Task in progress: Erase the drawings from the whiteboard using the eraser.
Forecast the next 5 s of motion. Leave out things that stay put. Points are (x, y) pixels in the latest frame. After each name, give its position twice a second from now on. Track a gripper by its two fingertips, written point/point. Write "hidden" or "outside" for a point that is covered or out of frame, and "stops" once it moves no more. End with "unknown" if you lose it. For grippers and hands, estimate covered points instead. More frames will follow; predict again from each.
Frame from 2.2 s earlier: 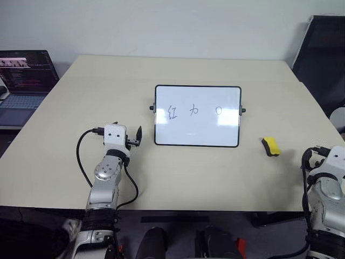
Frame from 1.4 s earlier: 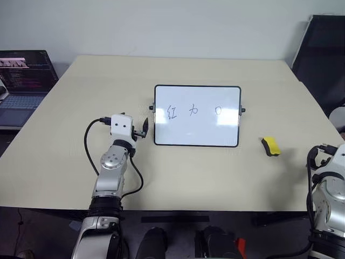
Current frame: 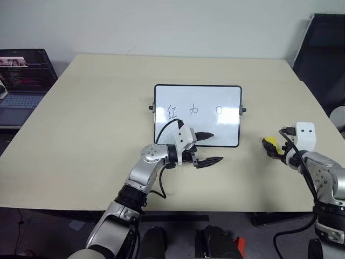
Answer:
yellow and black eraser: (271, 146) (272, 146) (273, 146) (274, 146) (274, 145) (274, 145) (274, 145) (272, 117) (253, 103) (237, 102) (231, 113)
left gripper: (214, 135)/(223, 158) (213, 133)/(223, 155) (212, 131)/(223, 153) (212, 129)/(222, 151) (211, 128)/(222, 150) (211, 128)/(222, 150) (211, 128)/(222, 150) (196, 124)/(210, 142) (191, 120)/(206, 135) (189, 116)/(205, 131) (186, 115)/(202, 130)
right gripper: (263, 140)/(286, 136) (265, 140)/(286, 136) (266, 140)/(286, 136) (266, 139)/(285, 137) (266, 140)/(283, 137) (266, 141)/(280, 139) (267, 141)/(279, 139) (265, 114)/(277, 111) (246, 102)/(258, 97) (230, 102)/(242, 97) (225, 113)/(236, 107)

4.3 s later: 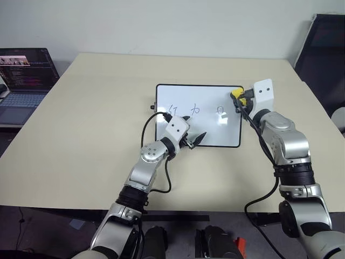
yellow and black eraser: (240, 98) (234, 109) (228, 119) (224, 118) (223, 97) (220, 128) (230, 128) (231, 124) (232, 120) (206, 99) (204, 99)
left gripper: (190, 117)/(206, 132) (187, 115)/(204, 130) (184, 114)/(201, 129) (182, 113)/(199, 128) (182, 113)/(198, 127) (180, 113)/(196, 127) (180, 113)/(196, 128) (177, 118)/(194, 132) (174, 122)/(191, 136) (169, 118)/(188, 131) (168, 118)/(187, 131)
right gripper: (233, 98)/(244, 92) (227, 109)/(238, 103) (221, 120)/(232, 114) (218, 119)/(229, 114) (217, 98)/(227, 91) (215, 129)/(225, 123) (224, 129)/(234, 122) (225, 125)/(235, 119) (225, 122)/(236, 115) (202, 101)/(210, 94) (199, 102)/(208, 94)

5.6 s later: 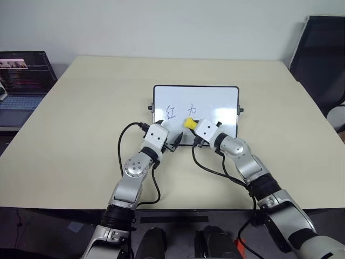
yellow and black eraser: (194, 126) (200, 110) (197, 106) (197, 109) (204, 103) (201, 107) (199, 125) (197, 120) (198, 117) (205, 119) (229, 124)
left gripper: (163, 120)/(183, 132) (163, 121)/(183, 132) (164, 120)/(184, 133) (165, 120)/(184, 132) (165, 119)/(185, 132) (165, 120)/(184, 132) (162, 121)/(182, 133) (163, 121)/(182, 133) (163, 121)/(182, 133) (163, 122)/(182, 134) (162, 126)/(182, 139)
right gripper: (190, 128)/(196, 120) (195, 113)/(203, 105) (193, 109)/(200, 101) (194, 112)/(201, 104) (200, 106)/(207, 98) (197, 111)/(204, 103) (195, 128)/(202, 120) (193, 123)/(201, 115) (193, 121)/(201, 113) (201, 122)/(209, 114) (223, 126)/(233, 119)

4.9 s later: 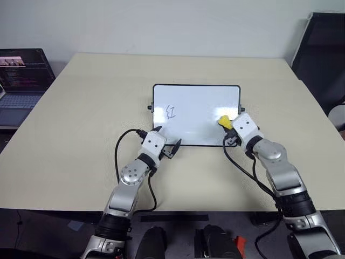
yellow and black eraser: (228, 125) (232, 120) (209, 103) (190, 94) (176, 98) (173, 104) (173, 111) (174, 129) (178, 103) (171, 118) (175, 129)
left gripper: (162, 126)/(181, 139) (165, 125)/(184, 138) (151, 128)/(171, 139) (147, 127)/(168, 137) (148, 125)/(168, 136) (148, 124)/(168, 135) (149, 125)/(169, 136) (149, 127)/(169, 138) (151, 126)/(171, 136) stops
right gripper: (223, 127)/(232, 120) (226, 122)/(237, 115) (203, 105)/(212, 98) (186, 98)/(194, 90) (173, 103)/(178, 94) (169, 108)/(175, 99) (170, 116)/(175, 106) (171, 134)/(175, 124) (174, 107)/(180, 98) (169, 122)/(173, 113) (172, 134)/(177, 125)

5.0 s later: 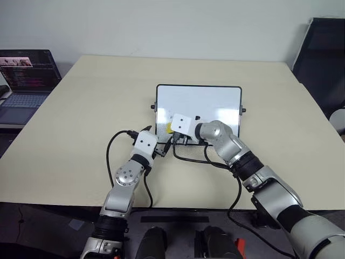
yellow and black eraser: (175, 129) (182, 105) (174, 118) (173, 122) (174, 126) (189, 119) (212, 123) (227, 121) (268, 119) (277, 145) (273, 144)
left gripper: (151, 126)/(172, 136) (152, 125)/(172, 135) (152, 125)/(172, 136) (152, 125)/(173, 136) (153, 124)/(173, 135) (154, 124)/(175, 134) (161, 122)/(180, 134) (172, 123)/(190, 138) (208, 132)/(221, 155) (219, 148)/(228, 174) (210, 142)/(220, 166)
right gripper: (172, 134)/(177, 125) (178, 109)/(184, 100) (171, 123)/(176, 114) (170, 127)/(175, 117) (172, 130)/(176, 121) (186, 123)/(192, 114) (208, 127)/(215, 118) (223, 124)/(231, 116) (262, 121)/(272, 115) (270, 145)/(282, 140) (265, 142)/(278, 139)

